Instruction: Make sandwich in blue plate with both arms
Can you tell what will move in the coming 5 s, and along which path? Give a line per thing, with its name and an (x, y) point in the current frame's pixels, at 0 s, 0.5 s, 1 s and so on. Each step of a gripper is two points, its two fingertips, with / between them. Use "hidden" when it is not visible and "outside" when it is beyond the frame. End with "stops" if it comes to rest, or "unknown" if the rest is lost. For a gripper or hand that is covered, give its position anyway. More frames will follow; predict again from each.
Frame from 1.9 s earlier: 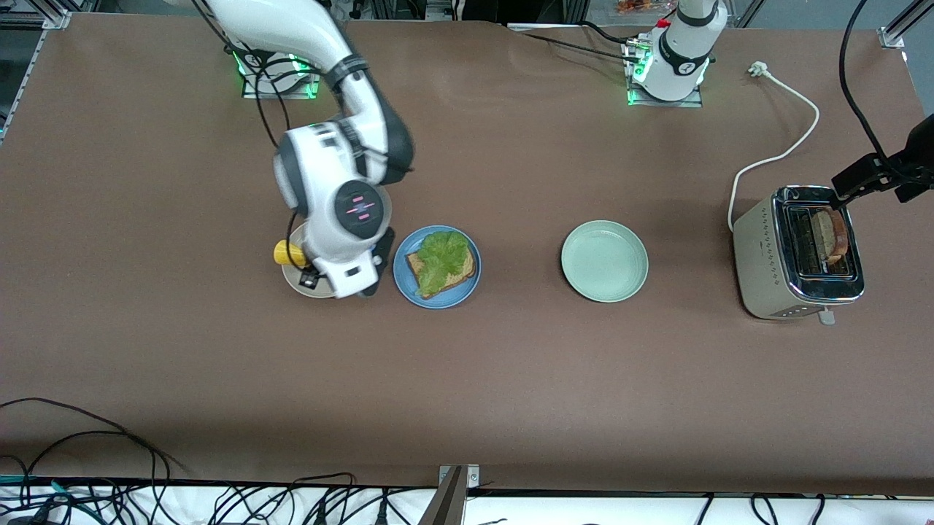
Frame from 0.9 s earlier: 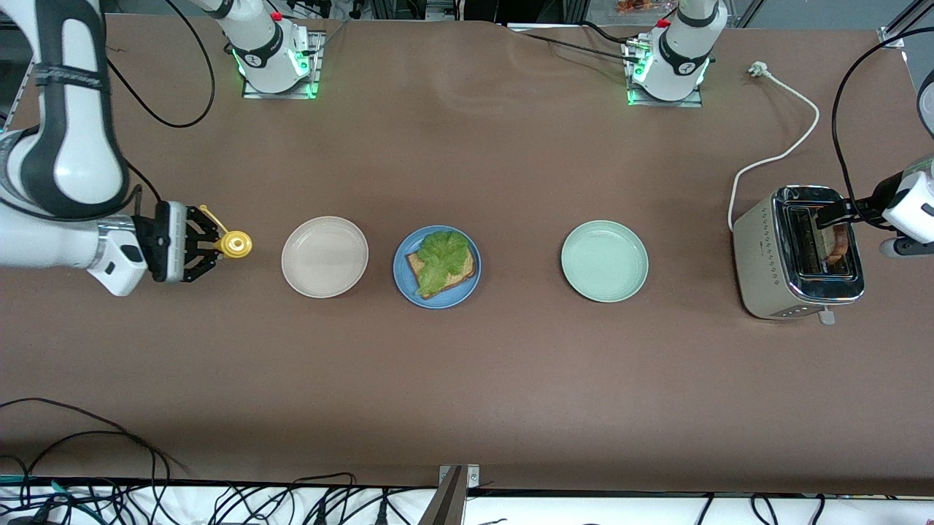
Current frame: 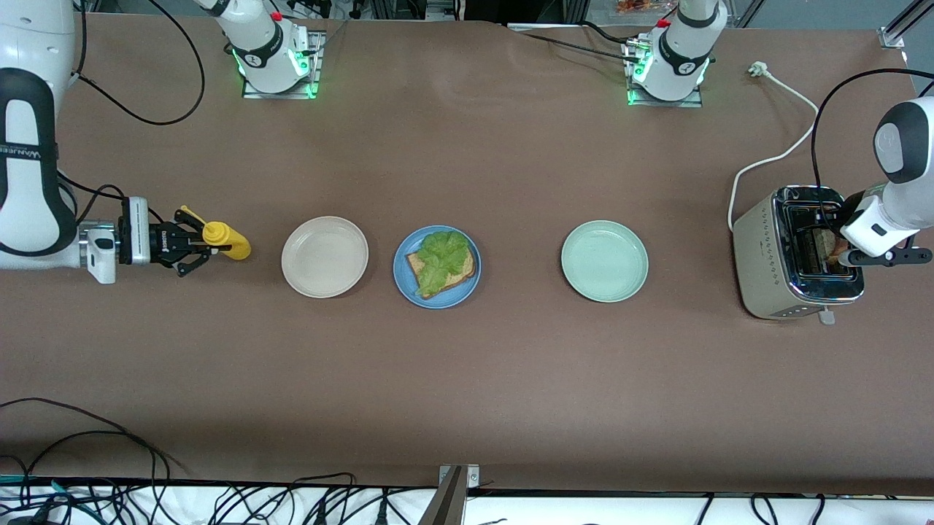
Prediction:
slice of toast: (826, 236) (826, 236) (831, 236) (840, 235) (853, 241) (819, 250) (701, 244) (613, 241) (533, 249) (470, 258) (433, 263)
robot's left gripper: (800, 226)/(844, 224) (810, 223)/(848, 225) (829, 220)/(835, 221) (843, 214)/(848, 214) (863, 215)/(869, 215) (833, 222)/(838, 224) (708, 218)/(713, 219) (619, 216)/(623, 216) (539, 223)/(543, 224) (470, 232)/(473, 232) (433, 244)/(437, 244)
robot's right gripper: (230, 246)/(230, 240) (234, 247)/(234, 242) (233, 250)/(232, 243) (234, 256)/(233, 241) (217, 267)/(215, 231) (152, 262)/(151, 221) (108, 259)/(121, 216) (113, 263)/(143, 230) (121, 250)/(165, 240) (107, 203)/(156, 208) (68, 163)/(121, 169)

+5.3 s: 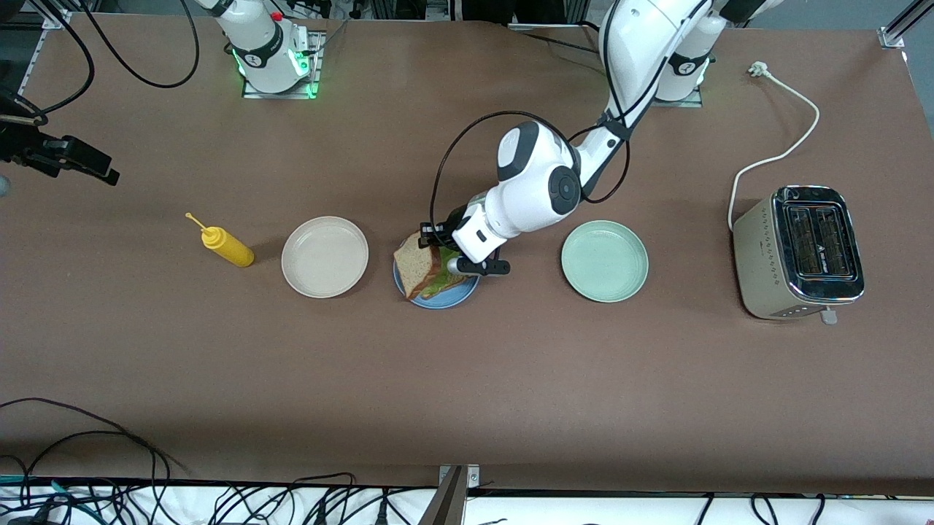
slice of toast: (417, 265) (419, 269) (428, 274) stops
robot's left gripper: (420, 243)/(424, 244) (422, 247)/(426, 247) (434, 255)/(443, 255) (443, 260)/(474, 258) (485, 261)/(517, 258) (603, 271)/(643, 282) (690, 279)/(731, 298) (759, 242)/(810, 259) (776, 209)/(836, 221) (792, 172)/(858, 180) (791, 154)/(859, 159)
robot's right gripper: (61, 171)/(115, 178) (52, 175)/(108, 183) (42, 172)/(100, 179) (43, 172)/(101, 178) (45, 172)/(104, 178) (43, 173)/(102, 178) (44, 176)/(103, 181) (43, 183)/(102, 188) (41, 182)/(101, 188) (44, 181)/(103, 186) (54, 168)/(113, 173)

